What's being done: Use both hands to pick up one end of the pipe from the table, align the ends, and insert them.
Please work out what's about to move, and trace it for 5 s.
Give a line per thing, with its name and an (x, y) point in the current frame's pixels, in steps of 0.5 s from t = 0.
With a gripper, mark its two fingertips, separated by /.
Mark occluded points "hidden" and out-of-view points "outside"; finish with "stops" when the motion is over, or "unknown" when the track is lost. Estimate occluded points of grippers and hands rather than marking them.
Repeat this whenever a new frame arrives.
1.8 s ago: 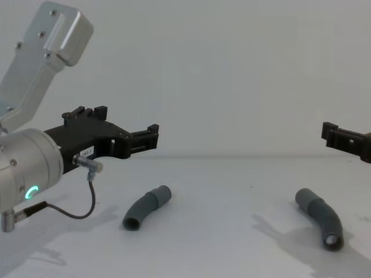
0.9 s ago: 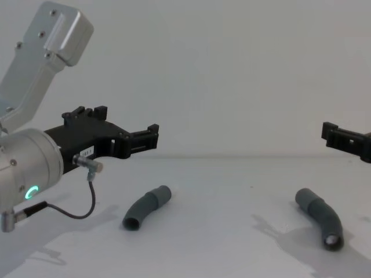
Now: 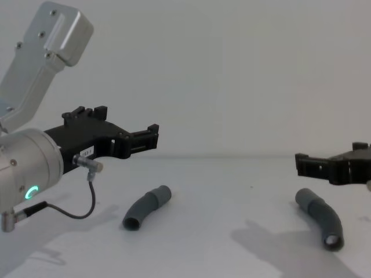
robot's right gripper: (299, 158)/(353, 145) (302, 174)/(359, 169) (301, 188)/(358, 186) (301, 195)/(354, 191) (310, 194)/(360, 188) (312, 199)/(361, 192) (306, 204)/(354, 195) (299, 211)/(347, 199) (299, 218)/(345, 204) (305, 217)/(329, 211) (311, 217)/(322, 214)

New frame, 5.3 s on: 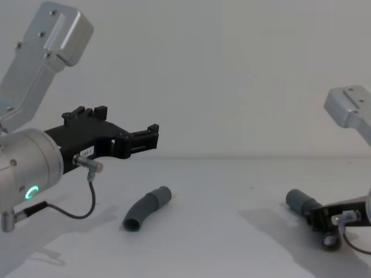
gray hose with socket end: (317, 215) (317, 192) (314, 150) (308, 122) (296, 119) (285, 129) (284, 128) (288, 124) (290, 130) (289, 139) (289, 148)
robot's left gripper: (106, 110)/(155, 130) (106, 110)/(155, 130) (106, 110)/(155, 130) (106, 110)/(155, 130) (106, 110)/(155, 130) (106, 110)/(155, 130) (106, 110)/(155, 130) (106, 110)/(155, 130) (106, 110)/(155, 130) (106, 110)/(155, 129) (101, 82)/(152, 95)
robot's right gripper: (311, 217)/(321, 214) (308, 190)/(318, 187) (307, 147)/(317, 143) (298, 120)/(308, 115) (285, 117)/(293, 108) (275, 131)/(280, 119) (275, 135)/(279, 122) (281, 123)/(287, 112) (281, 142)/(286, 130) (280, 151)/(285, 137) (280, 153)/(284, 139)

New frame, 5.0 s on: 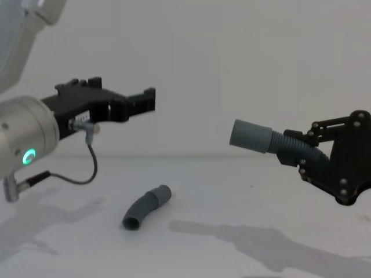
robot's left gripper: (101, 82)/(152, 95) (92, 72)/(144, 73) (94, 85)/(145, 86) (107, 95)/(153, 103) (110, 116)/(152, 125) (121, 139)/(163, 149) (124, 158)/(164, 171) (122, 169)/(162, 182) (138, 182)/(178, 194) (139, 185)/(179, 198) (136, 189)/(176, 200)

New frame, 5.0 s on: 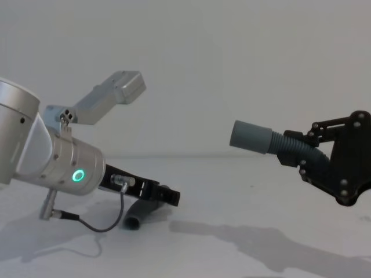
gray hose with white connector: (148, 204) (148, 204) (149, 205) (150, 206) (155, 206) (160, 206) (165, 188) (169, 158) (172, 128) (169, 110) (162, 101)
robot's left gripper: (136, 189)/(176, 200) (141, 197)/(178, 208) (147, 202)/(175, 210) (150, 205)/(175, 213) (158, 204)/(178, 211) (165, 202)/(178, 207) (170, 198)/(184, 203) (184, 169)/(195, 174) (186, 128)/(196, 134) (177, 103)/(184, 108) (172, 98)/(177, 103)

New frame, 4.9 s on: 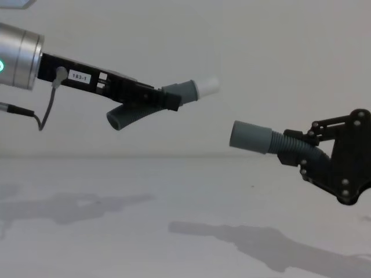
gray hose with socket end: (289, 148) (291, 152) (294, 153) (297, 146) (298, 143) stops
gray hose with white connector: (163, 101) (159, 101) (156, 103) (157, 108) (158, 119) (160, 130) (165, 139) (171, 145) (176, 151) (182, 153) (185, 155)
robot's left gripper: (172, 99)/(178, 103) (169, 99)/(174, 103) (167, 100)/(172, 104) (169, 106)/(174, 110) (171, 117)/(176, 121) (172, 129)/(176, 133) (177, 139)/(181, 143) (181, 145)/(184, 149) (187, 149)/(191, 153) (193, 150)/(197, 154) (196, 154)/(199, 159)
robot's right gripper: (280, 153)/(284, 139) (282, 158)/(284, 142) (286, 159)/(287, 143) (288, 152)/(290, 137) (289, 148)/(291, 134) stops

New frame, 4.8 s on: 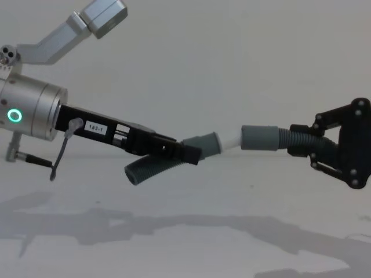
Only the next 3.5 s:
gray hose with white connector: (185, 154) (184, 157) (184, 160) (186, 157) (187, 153) (191, 150) stops
robot's left gripper: (195, 152)/(198, 157) (196, 156)/(200, 161) (195, 160)/(198, 164) (194, 155)/(196, 159) (196, 153)/(199, 157) (202, 150)/(205, 154) (204, 149)/(206, 154) (205, 152)/(206, 156)

